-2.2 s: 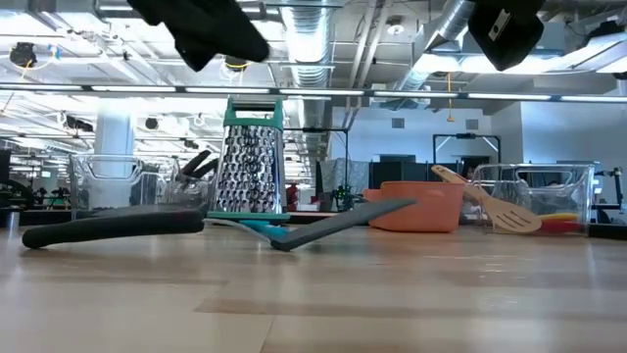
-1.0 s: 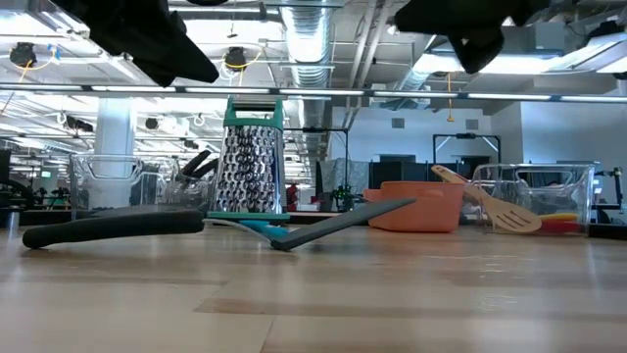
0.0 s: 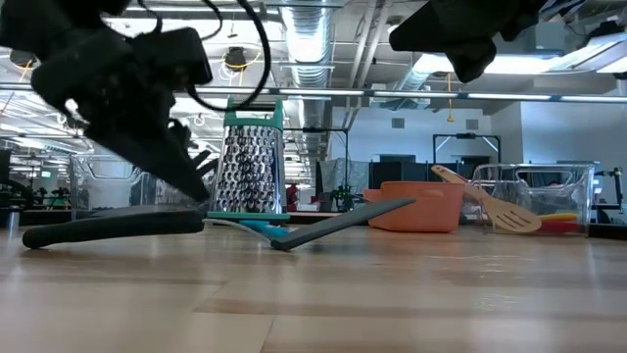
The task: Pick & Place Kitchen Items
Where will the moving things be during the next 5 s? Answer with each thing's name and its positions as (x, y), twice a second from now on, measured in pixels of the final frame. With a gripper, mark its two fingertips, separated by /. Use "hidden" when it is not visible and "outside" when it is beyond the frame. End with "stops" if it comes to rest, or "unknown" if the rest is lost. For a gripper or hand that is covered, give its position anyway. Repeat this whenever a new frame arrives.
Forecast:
black spatula: (214, 225) (214, 225) (218, 202) (218, 105) (195, 15) (170, 57) (155, 126) (145, 155) (138, 187) (135, 195) (135, 195)
robot's left gripper: (206, 191)/(197, 184) (189, 248)/(176, 246) (191, 242)/(188, 241) (238, 97)/(236, 90) (203, 11)/(207, 11) (167, 65)/(172, 65) (141, 141)/(147, 141) (138, 164)/(145, 164) (149, 157)/(166, 152) (200, 98)/(201, 95) (219, 47)/(219, 46)
robot's right gripper: (394, 45)/(394, 45) (396, 51)/(396, 51) (396, 51)/(396, 51) (396, 50)/(396, 50) (398, 49)/(398, 49) (398, 49)/(398, 49) (399, 48)/(399, 48) (399, 48)/(399, 48) (399, 48)/(399, 48) (397, 50)/(397, 50) (380, 60)/(380, 60)

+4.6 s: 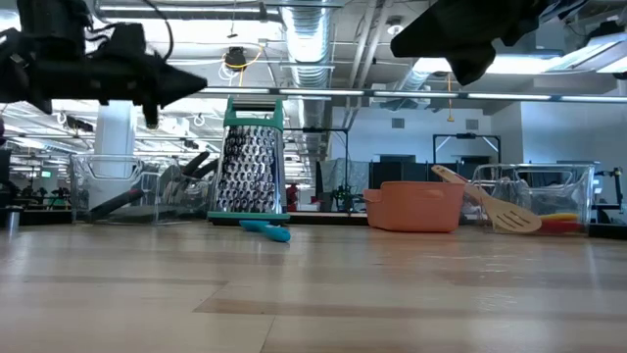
teal plastic utensil: (265, 230) (265, 230) (265, 230) (265, 230) (265, 230) (265, 230) (265, 230) (265, 229) (266, 229) (266, 229) (279, 207)
robot's left gripper: (206, 86)/(206, 85) (226, 43)/(226, 43) (210, 15)/(210, 15) outside outside outside outside stops
robot's right gripper: (395, 52)/(395, 52) (373, 59)/(373, 59) (314, 81)/(314, 81) (233, 87)/(233, 87) (255, 173)/(266, 178) (254, 196)/(273, 202) (250, 229)/(265, 230) (266, 249)/(274, 248) (269, 249)/(273, 249) (267, 249)/(271, 249) (270, 232)/(273, 232)

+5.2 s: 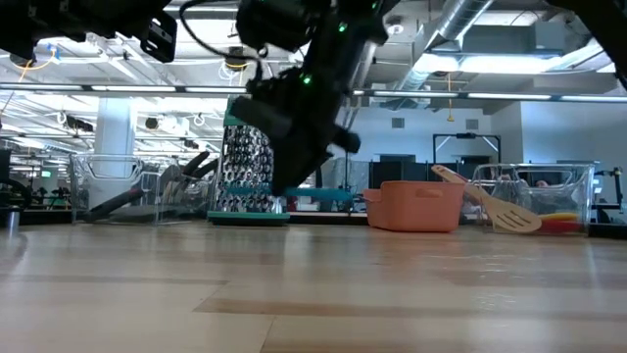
teal plastic utensil: (287, 192) (351, 138) (429, 109) (474, 142) (485, 158) (499, 178) (510, 192) (518, 201) (527, 211) stops
robot's right gripper: (277, 198)/(280, 198) (342, 144)/(344, 143) (423, 106)/(425, 105) (469, 146)/(471, 146) (482, 163)/(484, 162) (492, 176)/(495, 175) (494, 187)/(496, 187) (488, 187)/(496, 187) (447, 145)/(455, 147) (419, 108)/(425, 115) (384, 57)/(384, 58)

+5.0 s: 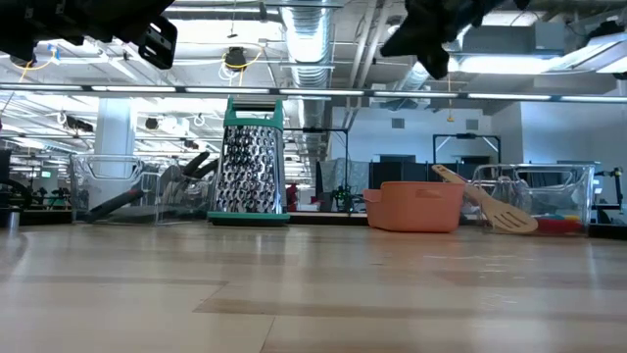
robot's right gripper: (384, 57)/(384, 58) (369, 32)/(369, 32) (334, 48)/(334, 48) (363, 6)/(363, 6) outside outside outside outside outside outside outside

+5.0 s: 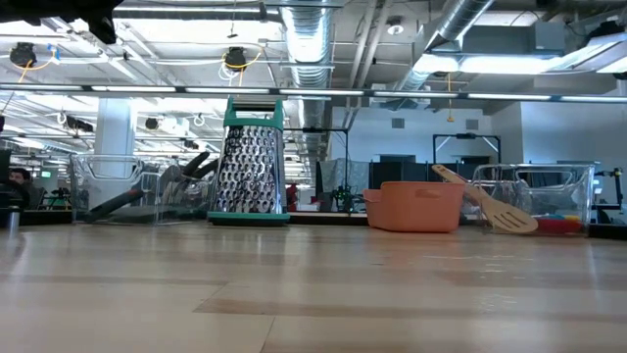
robot's left gripper: outside outside outside outside outside outside (119, 17)/(119, 17) (120, 44)/(120, 44) (121, 42)/(121, 42) stops
robot's right gripper: outside outside (515, 17)/(515, 17) (505, 69)/(505, 69) (503, 92)/(503, 92) stops

